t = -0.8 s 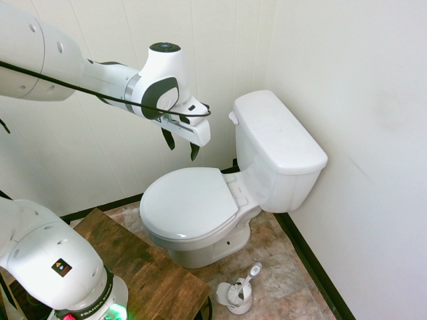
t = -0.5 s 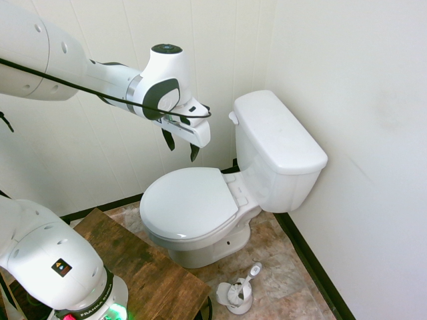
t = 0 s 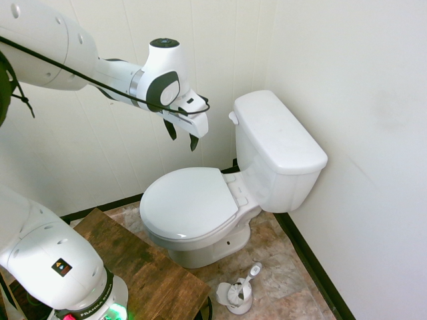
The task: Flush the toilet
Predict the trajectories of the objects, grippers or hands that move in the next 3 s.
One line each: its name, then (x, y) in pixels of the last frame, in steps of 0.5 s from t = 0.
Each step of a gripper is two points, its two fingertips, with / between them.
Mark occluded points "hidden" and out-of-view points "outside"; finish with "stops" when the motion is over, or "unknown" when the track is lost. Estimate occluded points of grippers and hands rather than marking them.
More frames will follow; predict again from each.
robot gripper: (174, 140)/(192, 151) (187, 117)/(202, 127) (207, 108)/(217, 117) (221, 107)/(226, 112) (224, 112)/(228, 115) (227, 118)/(230, 119) (229, 121)/(231, 121)

